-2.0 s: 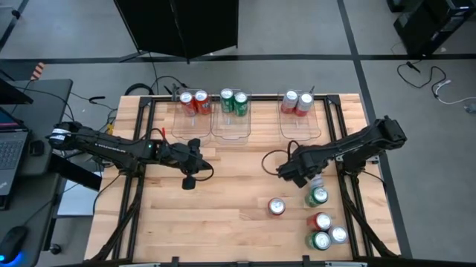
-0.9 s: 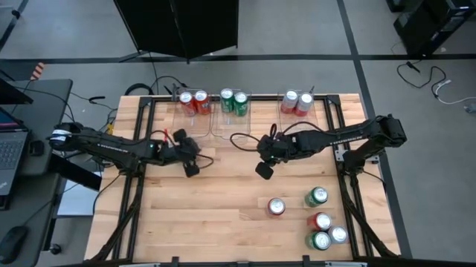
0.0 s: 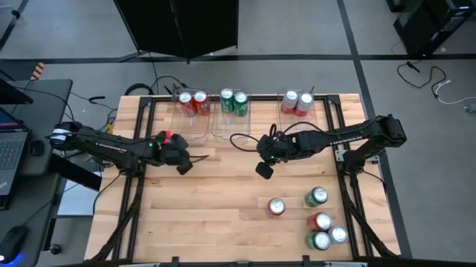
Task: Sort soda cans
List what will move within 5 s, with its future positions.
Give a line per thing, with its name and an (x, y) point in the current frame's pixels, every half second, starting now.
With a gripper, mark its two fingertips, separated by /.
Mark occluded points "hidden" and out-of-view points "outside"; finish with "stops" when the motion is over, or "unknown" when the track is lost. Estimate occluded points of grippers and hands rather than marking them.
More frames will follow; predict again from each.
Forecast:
silver and red soda can: hidden (162, 147) (166, 146) (169, 146) (174, 147) (180, 147) (190, 151) (200, 154) (204, 153) (207, 152) (210, 152)
robot's left gripper: (184, 150)/(184, 150) (191, 162)/(191, 162) (186, 156)/(186, 157) (161, 141)/(161, 142) (171, 150)/(172, 150) (169, 148)/(169, 149) (164, 144)/(164, 144) (186, 151)/(186, 152) (182, 153)/(182, 153) (195, 158)/(195, 158) (196, 158)/(196, 158)
robot's right gripper: (260, 157)/(261, 156) (260, 157)/(261, 156) (260, 158)/(261, 157) (258, 160)/(259, 158) (258, 160)/(259, 159) (258, 162)/(259, 160) (257, 162)/(258, 161) (252, 167)/(252, 166) (235, 164)/(235, 164) (225, 157)/(225, 157) (228, 155)/(228, 155)

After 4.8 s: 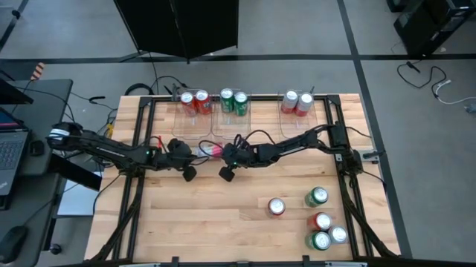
silver and red soda can: (209, 151) (212, 154) (214, 155) (216, 157) (213, 164) (214, 166) stops
robot's left gripper: (198, 157)/(198, 157) (196, 158)/(196, 158) (200, 159)/(200, 159) (208, 155)/(208, 155) (210, 156)/(210, 156) (211, 160)/(211, 160) (215, 163)/(215, 163) (215, 163)/(215, 163) (217, 159)/(217, 159) (200, 151)/(200, 152) (198, 152)/(198, 152)
robot's right gripper: (224, 158)/(224, 158) (232, 148)/(232, 148) (228, 153)/(228, 153) (230, 165)/(230, 165) (224, 166)/(224, 166) (225, 166)/(226, 165) (230, 160)/(232, 156) (230, 161)/(235, 150) (227, 162)/(232, 147) (214, 167)/(219, 150) (214, 170)/(219, 154)

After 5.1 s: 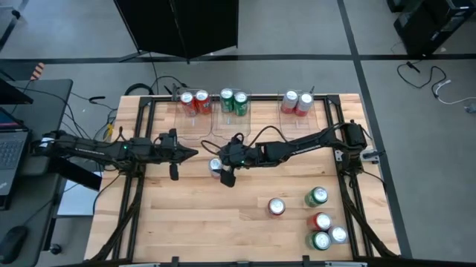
silver and red soda can: (216, 168) (222, 161) (228, 155) (277, 123) (294, 116) (288, 112) stops
robot's right gripper: (213, 171)/(218, 154) (212, 171)/(216, 157) (223, 158)/(229, 147) (283, 118)/(296, 112) (290, 112)/(301, 110) (282, 110)/(293, 108) (278, 109)/(291, 107) (278, 105)/(294, 100) (282, 150)/(290, 142) (311, 185)/(314, 182) (326, 195)/(327, 194)

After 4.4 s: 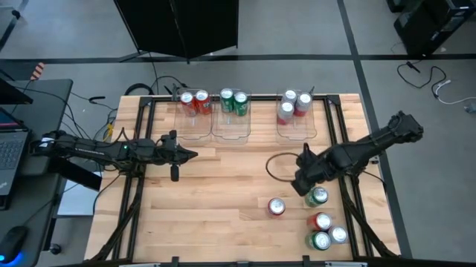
green soda can: (316, 197) hidden hidden hidden hidden hidden hidden (241, 116) (245, 111) stops
clear plastic bin: (231, 119) (231, 119) (231, 119) (231, 119) (231, 119) (231, 119) (231, 119) (231, 119) (240, 119) stops
robot's right gripper: (305, 182)/(310, 179) (324, 194)/(324, 194) (319, 200)/(332, 190) (314, 202)/(327, 189) (315, 202)/(327, 189) (309, 198)/(318, 187) (277, 158)/(286, 146) (247, 122)/(254, 110) (251, 117)/(257, 106) stops

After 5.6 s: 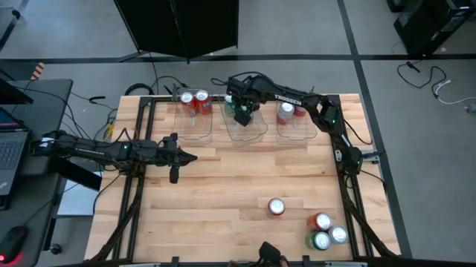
red soda can: (276, 207) (276, 207) (276, 207) (276, 207) (276, 207) (268, 204) (254, 199) (242, 195) (236, 194) (227, 184) (217, 169)
robot's right gripper: (245, 117)/(255, 104) (250, 112)/(258, 98) (257, 135)/(258, 135) (275, 188)/(275, 188) (290, 219)/(290, 219) (280, 211)/(280, 211) (264, 202)/(264, 202) (249, 198)/(249, 198) (243, 212)/(243, 212) (232, 197)/(232, 197) (224, 175)/(224, 175)

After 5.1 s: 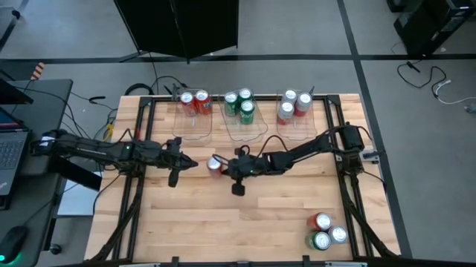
red soda can: (215, 166) (213, 165) (213, 165) (213, 165) (213, 165) (210, 159) (198, 145) (186, 130) (177, 118) (179, 116) (182, 115)
robot's left gripper: (198, 165)/(198, 165) (200, 163)/(200, 163) (199, 165)/(199, 168) (208, 162)/(208, 175) (211, 155)/(211, 174) (212, 152)/(213, 171) (215, 152)/(217, 162) (200, 136)/(202, 147) (176, 114)/(183, 122) (182, 120)/(188, 128) (180, 107)/(188, 114)
robot's right gripper: (222, 173)/(222, 173) (221, 174)/(221, 174) (228, 180)/(228, 180) (233, 184)/(233, 184) (234, 185)/(234, 185) stops

